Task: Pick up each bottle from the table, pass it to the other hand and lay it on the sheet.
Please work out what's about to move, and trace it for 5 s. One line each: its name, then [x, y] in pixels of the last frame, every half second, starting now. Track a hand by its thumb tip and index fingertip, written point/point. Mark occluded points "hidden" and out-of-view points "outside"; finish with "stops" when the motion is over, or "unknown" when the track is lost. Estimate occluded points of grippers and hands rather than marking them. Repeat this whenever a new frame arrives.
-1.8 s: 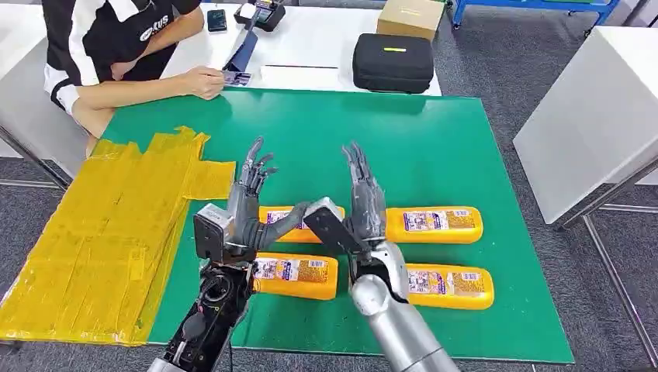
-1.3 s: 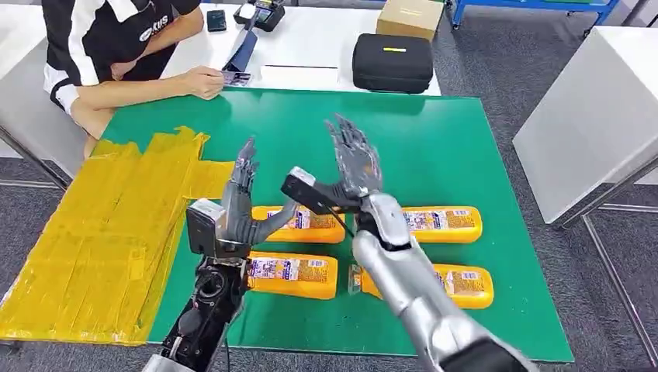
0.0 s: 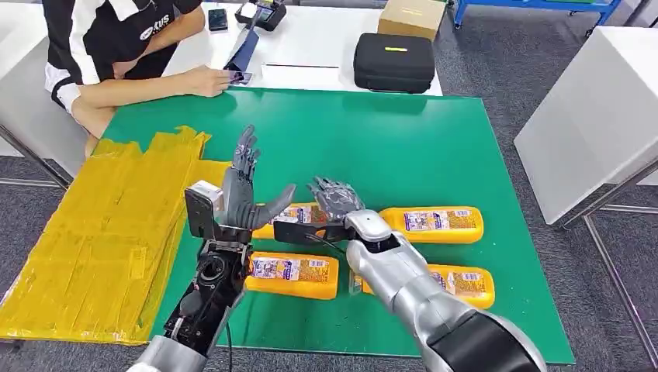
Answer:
orange juice bottle: [287, 224] [286, 225] [285, 225] [288, 222] [294, 203] [309, 149] [319, 129] [314, 129] [277, 147] [263, 155] [256, 156]
left robot hand: [294, 185]/[252, 126] [251, 167]/[192, 119] [203, 149]/[128, 112] [200, 149]/[128, 112] [213, 155]/[149, 113] [254, 170]/[211, 118] [285, 176]/[253, 118] [302, 178]/[274, 118] [303, 173]/[276, 120] [294, 176]/[270, 117] [284, 170]/[269, 128]
right robot hand: [299, 228]/[308, 186] [305, 236]/[312, 197] [310, 242]/[315, 207] [313, 241]/[318, 208] [318, 229]/[326, 193] [331, 201]/[346, 151] [337, 193]/[356, 139] [329, 192]/[350, 141] [295, 209]/[314, 159] [279, 221]/[300, 174] [275, 221]/[294, 170]

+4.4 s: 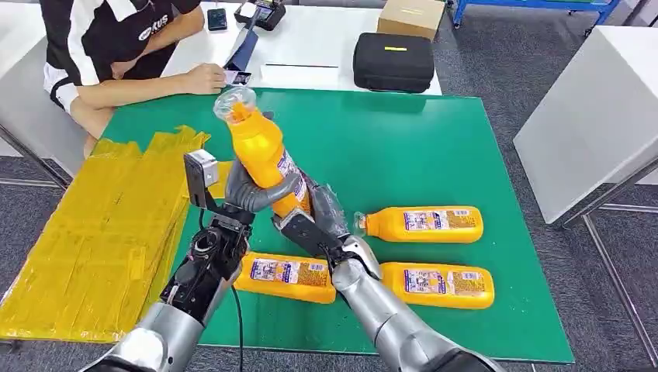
orange juice bottle: [264, 155] [257, 156] [246, 152] [220, 138] [191, 122] [142, 138] [96, 179] [97, 211] [98, 207] [104, 202] [111, 200]
left robot hand: [296, 177]/[270, 115] [286, 171]/[270, 126] [272, 157]/[256, 123] [249, 143]/[217, 113] [223, 130]/[172, 102] [197, 147]/[152, 104] [132, 189]/[119, 145] [128, 218]/[119, 179] [148, 207]/[123, 169] [160, 194]/[118, 157] [185, 178]/[146, 144]
right robot hand: [280, 221]/[301, 175] [275, 221]/[295, 170] [262, 227]/[288, 161] [256, 232]/[287, 160] [252, 237]/[288, 161] [250, 254]/[289, 166] [253, 268]/[288, 180] [287, 266]/[327, 183] [290, 260]/[330, 175] [274, 262]/[301, 181] [260, 270]/[279, 200]

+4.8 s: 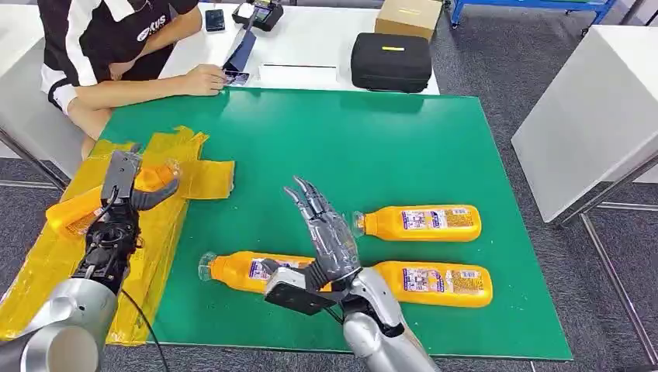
orange juice bottle: [111, 200] [111, 200] [111, 200] [111, 200] [111, 200] [111, 200] [111, 200] [111, 200] [111, 200] [111, 200] [145, 179]
orange juice bottle: [272, 276] [272, 275] [272, 274] [277, 275] [285, 284] [290, 284] [292, 284] [292, 284] [291, 281] [285, 270] [282, 263]
left robot hand: [177, 181]/[136, 148] [198, 173]/[161, 138] [216, 167]/[183, 130] [221, 167]/[190, 130] [225, 169]/[195, 131] [229, 174]/[200, 134] [232, 174]/[203, 133] [233, 172]/[204, 129] [234, 172]/[205, 129] [240, 172]/[212, 128] [244, 172]/[217, 128]
right robot hand: [263, 263]/[285, 188] [254, 280]/[271, 219] [250, 288]/[263, 244] [264, 272]/[276, 246] [277, 276]/[283, 235] [284, 248]/[293, 195] [282, 267]/[279, 207] [287, 309]/[267, 248] [327, 307]/[306, 255] [317, 286]/[303, 234] [311, 272]/[301, 222]
human hand on the right: [219, 69]/[231, 77] [216, 66]/[225, 76] [213, 64]/[220, 75] [212, 64]/[221, 77] [214, 67]/[223, 77] [214, 67]/[223, 77] [214, 67]/[223, 77] [214, 67]/[223, 77] [212, 74]/[217, 85] [200, 109]/[189, 124] [201, 120]/[184, 137]

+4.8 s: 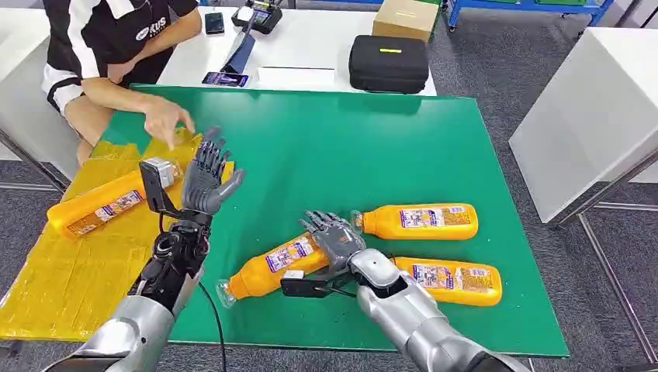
orange juice bottle: [111, 200] [195, 147] [262, 105] [263, 108] [260, 106] [260, 93] stops
orange juice bottle: [282, 263] [282, 263] [281, 262] [279, 248] [280, 209] [304, 168] [315, 147] [313, 146] [297, 149] [271, 158] [266, 165]
left robot hand: [244, 172]/[216, 127] [245, 172]/[218, 129] [247, 173]/[220, 129] [241, 175]/[214, 132] [220, 181]/[190, 138] [250, 174]/[224, 128] [261, 184]/[243, 134] [278, 184]/[262, 127] [301, 176]/[274, 116] [293, 175]/[278, 106] [287, 177]/[274, 118]
right robot hand: [311, 273]/[301, 221] [311, 270]/[301, 223] [312, 268]/[301, 225] [313, 261]/[306, 223] [315, 240]/[316, 194] [331, 213]/[342, 164] [332, 201]/[351, 152] [325, 199]/[347, 153] [300, 200]/[328, 157] [275, 214]/[305, 168] [270, 225]/[296, 169]
human hand on the right: [193, 130]/[172, 147] [213, 105]/[201, 122] [227, 85]/[225, 102] [221, 87]/[225, 102] [219, 82]/[226, 99] [217, 76]/[225, 93] [219, 65]/[221, 77] [220, 68]/[233, 73] [219, 67]/[232, 73] [217, 66]/[228, 71] [216, 66]/[226, 71]
human hand on the left: [109, 68]/[114, 82] [111, 70]/[116, 83] [113, 71]/[117, 84] [114, 70]/[118, 83] [115, 66]/[120, 79] [116, 65]/[119, 78] [123, 63]/[123, 73] outside outside outside outside

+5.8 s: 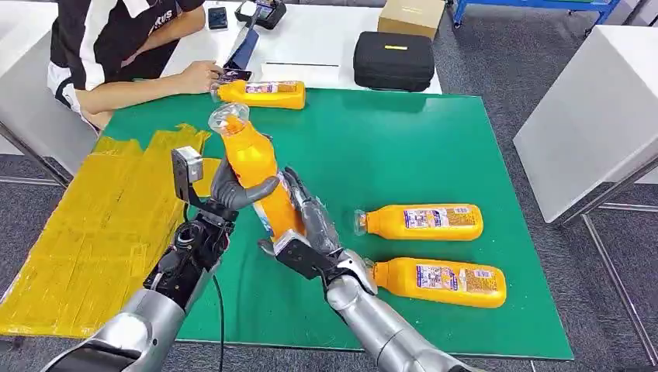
orange juice bottle: [258, 176] [203, 167] [176, 164] [191, 171] [206, 177] [217, 170] [231, 149] [245, 135] [235, 148] stops
left robot hand: [277, 180]/[267, 137] [229, 173]/[210, 132] [202, 174]/[179, 131] [207, 183]/[185, 137] [212, 193]/[192, 144] [211, 194]/[189, 144] [216, 157]/[194, 122] [236, 119]/[211, 73] [250, 121]/[220, 70] [258, 123]/[228, 71] [263, 127]/[235, 74]
right robot hand: [260, 243]/[283, 171] [326, 226]/[368, 162] [378, 216]/[433, 158] [408, 214]/[469, 161] [437, 212]/[506, 164] [441, 212]/[511, 162] [421, 212]/[465, 152] [403, 195]/[417, 137] [402, 201]/[403, 150] [405, 210]/[401, 160] [413, 220]/[409, 168]
human hand on the right: [216, 66]/[223, 72] [217, 66]/[224, 72] [216, 66]/[225, 72] [215, 66]/[223, 74] [214, 66]/[221, 75] [214, 67]/[221, 77] [220, 69]/[233, 71] [221, 70]/[237, 73] [219, 68]/[230, 73] [217, 67]/[226, 73] [217, 66]/[225, 72]

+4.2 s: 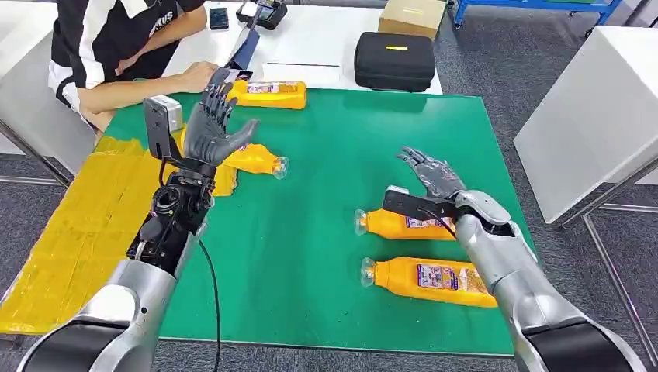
orange juice bottle: [231, 153] [232, 152] [232, 152] [232, 151] [232, 151] [232, 151] [232, 151] [243, 133] [254, 115] stops
orange juice bottle: [422, 224] [421, 221] [421, 219] [421, 216] [425, 213] [429, 212] [435, 216] [430, 199] [420, 176] [402, 150] [375, 151]
left robot hand: [255, 121]/[224, 69] [260, 125]/[231, 72] [265, 128]/[237, 75] [270, 131]/[243, 78] [272, 132]/[245, 79] [272, 133]/[245, 81] [268, 134]/[242, 86] [266, 138]/[241, 91] [270, 148]/[247, 99] [299, 173]/[280, 116] [320, 183]/[304, 122]
right robot hand: [401, 203]/[397, 155] [408, 214]/[404, 163] [416, 224]/[412, 171] [423, 232]/[419, 178] [430, 233]/[427, 181] [438, 235]/[436, 185] [449, 240]/[448, 194] [442, 225]/[444, 183] [428, 205]/[436, 167] [403, 189]/[429, 152] [374, 193]/[403, 156]
human hand on the right: [218, 67]/[227, 73] [217, 66]/[226, 73] [216, 66]/[224, 72] [216, 66]/[225, 72] [219, 68]/[232, 75] [217, 83]/[225, 91] [206, 115]/[198, 127] [210, 105]/[206, 124] [214, 86]/[218, 106] [204, 71]/[212, 79] [205, 71]/[214, 79]

